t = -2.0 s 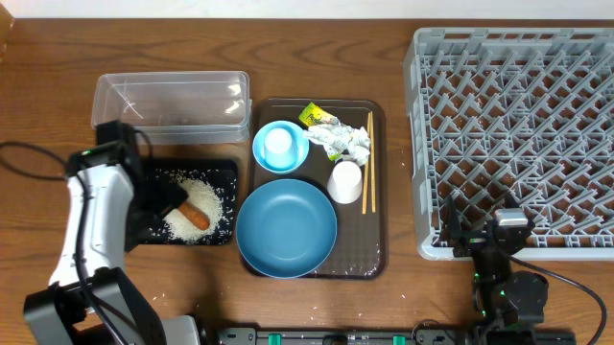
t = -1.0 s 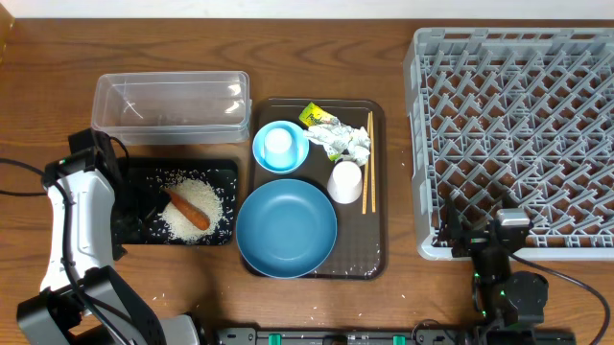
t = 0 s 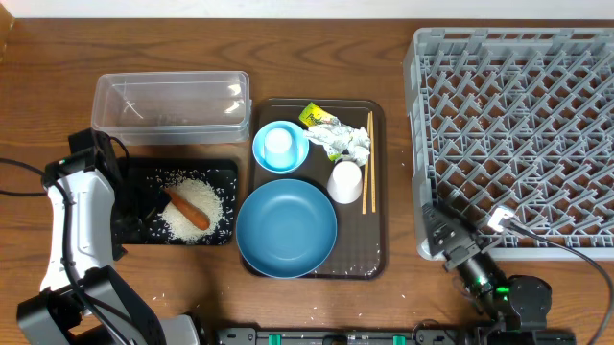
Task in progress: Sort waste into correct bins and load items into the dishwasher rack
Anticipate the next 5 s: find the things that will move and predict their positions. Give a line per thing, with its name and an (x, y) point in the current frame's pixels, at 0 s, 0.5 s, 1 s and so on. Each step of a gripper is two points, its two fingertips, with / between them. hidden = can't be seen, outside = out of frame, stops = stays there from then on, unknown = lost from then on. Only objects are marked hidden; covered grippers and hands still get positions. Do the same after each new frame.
dark blue plate: (286, 228) (286, 228) (286, 228) (286, 228) (286, 228) (286, 228) (286, 228) (286, 229) (285, 229) (284, 230) (338, 182)
robot's right gripper: (425, 206)/(436, 205) (409, 230)/(411, 218) (406, 228)/(419, 217) (389, 202)/(430, 191) (291, 240)/(326, 202) (259, 280)/(283, 245) (253, 289)/(269, 264) (257, 284)/(266, 271) (257, 272)/(257, 272) (255, 269)/(255, 269) (266, 206)/(266, 206)

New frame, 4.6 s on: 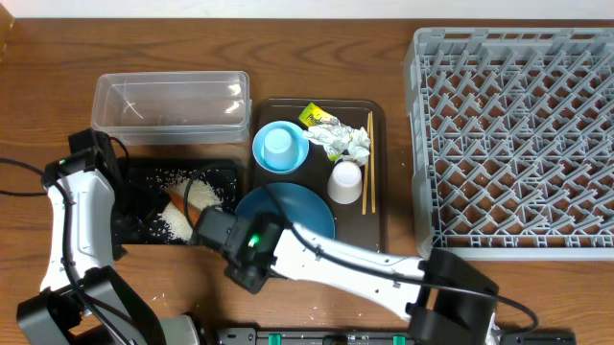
dark blue plate: (284, 230) (351, 170) (419, 109) (481, 64) (518, 50) (532, 55) (542, 73) (547, 95) (550, 103) stops
robot's right gripper: (253, 263)/(253, 263) (279, 185)/(279, 185) (390, 106)/(390, 106) (485, 68)/(485, 68) (529, 51)/(529, 51) (545, 53)/(545, 53) (587, 58)/(585, 65) (612, 45)/outside (509, 42)/(547, 54) (344, 112)/(391, 105) (332, 165)/(379, 157)

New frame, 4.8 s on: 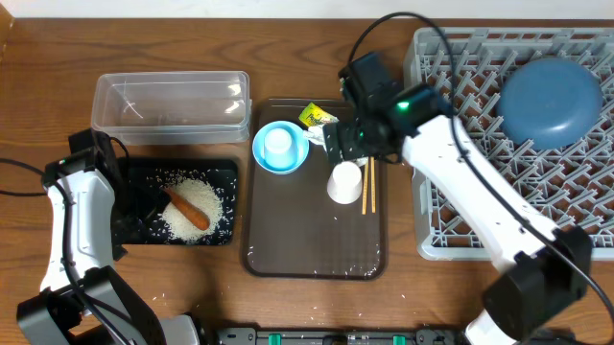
pale pink cup: (344, 182) (344, 184) (344, 185) (406, 140) (527, 84) (610, 122) (602, 140) (598, 148) stops
robot's right gripper: (332, 151)/(379, 142) (327, 179)/(372, 171) (333, 180)/(355, 176) (350, 141)/(374, 139) (534, 72)/(561, 86) outside outside (609, 97)/outside (410, 53)/(456, 59) (267, 122)/(309, 105) (261, 147)/(297, 132)

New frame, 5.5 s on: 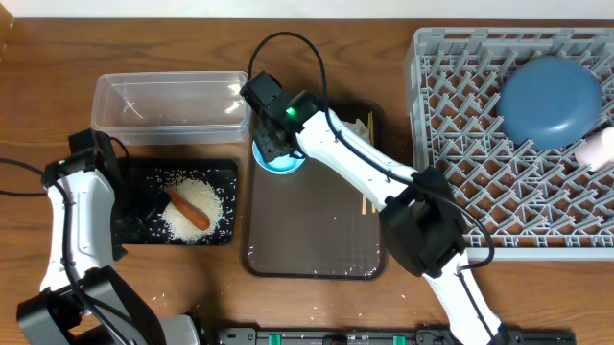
light blue cup: (278, 144) (282, 107) (491, 91) (515, 122) (539, 154) (554, 172) stops
light blue bowl: (280, 148) (280, 148) (280, 148) (280, 148) (280, 148) (280, 148) (280, 148) (280, 148) (280, 148) (279, 149) (361, 135)
robot's right gripper: (267, 147)/(290, 137) (286, 90)/(315, 84) (494, 68)/(529, 80) (594, 122)/outside (569, 137)/(611, 173) (507, 93)/(551, 119) (328, 104)/(359, 96) (259, 155)/(284, 141) (256, 171)/(277, 157) (266, 167)/(266, 167) (277, 128)/(277, 128)

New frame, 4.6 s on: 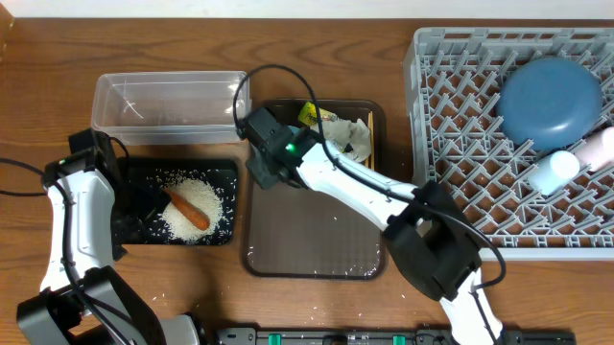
light blue bowl: (278, 149) (382, 131) (486, 113) (492, 134) (483, 139) (499, 144) (503, 145) (512, 151) (513, 182) (513, 188) (513, 188)
robot's right gripper: (263, 162)/(263, 162) (308, 115)/(308, 115) (462, 99)/(462, 99) (486, 118)/(486, 118) (481, 124)/(481, 124) (500, 127)/(500, 127) (502, 130)/(502, 132) (518, 131)/(534, 155) (522, 142)/(548, 172) (462, 148)/(506, 166) (357, 149)/(402, 143)

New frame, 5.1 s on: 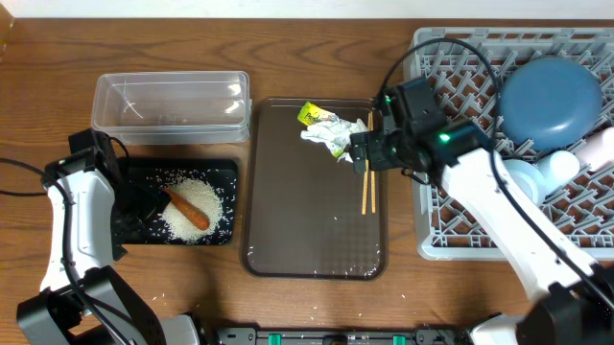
robot's left gripper: (126, 250)/(159, 212) (126, 250)/(159, 212) (126, 250)/(159, 212) (126, 250)/(159, 212) (182, 250)/(207, 207) (242, 215)/(276, 187) (289, 164)/(342, 151) (308, 135)/(354, 133) (303, 139)/(343, 134) (300, 143)/(338, 136) (314, 144)/(321, 143)
robot's right gripper: (352, 151)/(397, 143) (408, 115)/(463, 118) (512, 126)/(562, 156) (508, 125)/(555, 156) stops

